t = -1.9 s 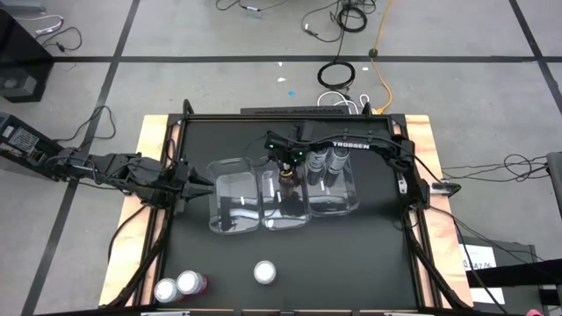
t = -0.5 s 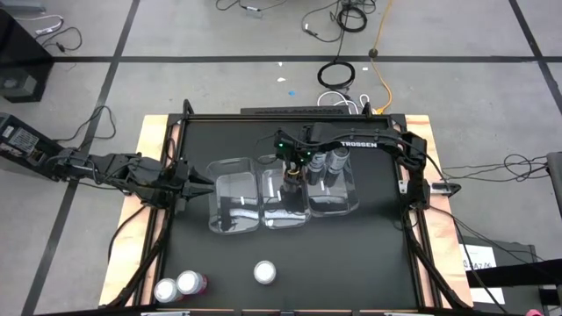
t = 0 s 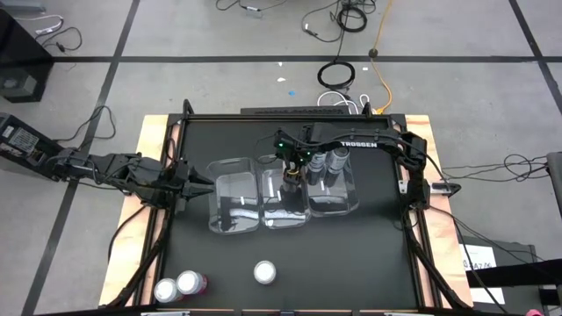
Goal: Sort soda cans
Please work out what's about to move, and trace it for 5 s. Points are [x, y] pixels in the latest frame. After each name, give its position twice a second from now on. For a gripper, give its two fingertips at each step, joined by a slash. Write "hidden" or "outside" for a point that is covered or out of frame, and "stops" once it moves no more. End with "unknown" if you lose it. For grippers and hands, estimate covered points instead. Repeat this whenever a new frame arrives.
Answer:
robot's left gripper: [215, 185]/[214, 192] [215, 185]/[214, 192] [215, 185]/[214, 192] [215, 185]/[214, 192] [215, 185]/[214, 192] [215, 185]/[215, 191] [217, 187]/[216, 193] [234, 188]/[233, 197] [245, 180]/[245, 199] [246, 180]/[245, 199] [245, 184]/[244, 206]
robot's right gripper: [286, 174]/[291, 157] [283, 172]/[289, 154] [276, 162]/[285, 143] [275, 196]/[280, 173] [299, 227]/[306, 202] [295, 249]/[300, 222] [309, 248]/[311, 223] [322, 249]/[321, 224] [325, 254]/[323, 230] stops

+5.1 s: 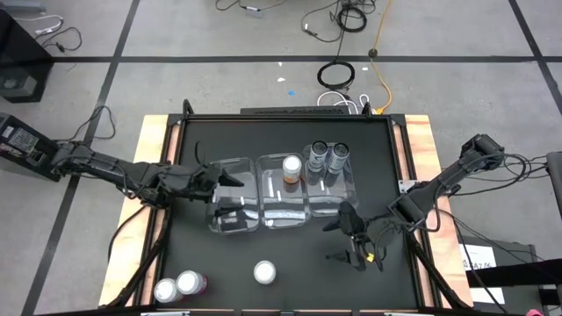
robot's left gripper: [245, 186]/[243, 208] [244, 188]/[244, 208] [253, 200]/[255, 222] [260, 226]/[263, 250] [261, 236]/[265, 261] [257, 243]/[262, 268] [255, 252]/[264, 275] [260, 262]/[269, 285] [263, 262]/[273, 284] [264, 261]/[275, 282] [261, 263]/[270, 280]
robot's right gripper: [327, 259]/[323, 233] [343, 243]/[338, 217] [360, 218]/[357, 194] [373, 212]/[368, 187] stops

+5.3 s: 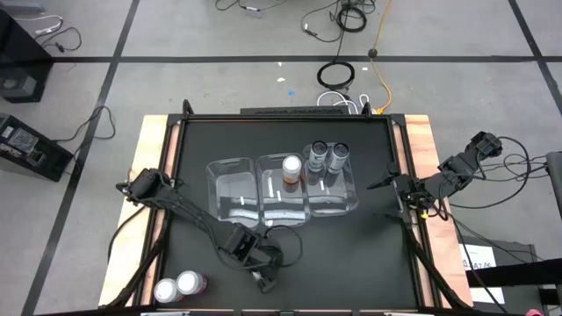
orange and white soda can: [263, 272] [266, 241] [270, 201] [271, 177] stops
robot's left gripper: [261, 265]/[271, 282] [279, 255]/[286, 273] [273, 203]/[277, 222] [271, 169]/[271, 187] [271, 167]/[271, 183] [273, 167]/[273, 183] [275, 166]/[276, 183] [274, 166]/[275, 182] [273, 167]/[273, 184] [272, 163]/[273, 183] [263, 155]/[270, 174]

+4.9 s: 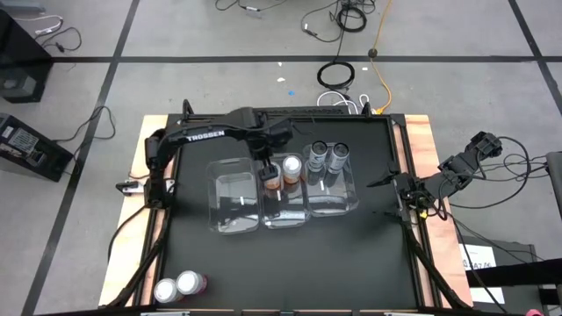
robot's left gripper: [264, 156]/[270, 175] [253, 155]/[265, 176] [221, 186]/[240, 203] [198, 239]/[220, 251] [185, 258]/[207, 268] [185, 257]/[207, 268] [191, 253]/[212, 264] [190, 253]/[212, 264] [191, 255]/[213, 266] [196, 259]/[217, 269] [188, 270]/[209, 281]

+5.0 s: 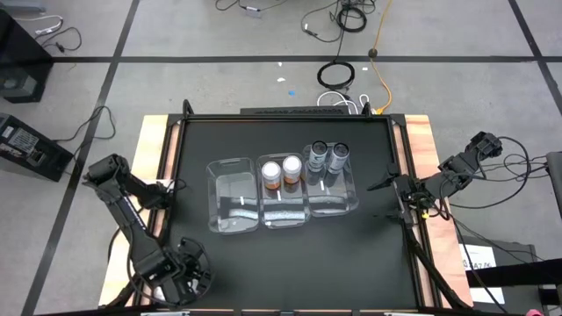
pink and white soda can: [191, 283] [191, 283] [191, 283] [191, 283] [191, 283] [194, 280] [198, 252] [205, 210] [224, 185] [235, 179] [243, 178]
robot's left gripper: [188, 270]/[209, 281] [184, 274]/[204, 287] [179, 279]/[199, 293] [182, 278]/[199, 291] [182, 278]/[198, 289] [185, 274]/[201, 284] [188, 245]/[203, 254] [193, 205]/[207, 211] [219, 175]/[233, 185] [232, 168]/[244, 178] [240, 169]/[252, 179]

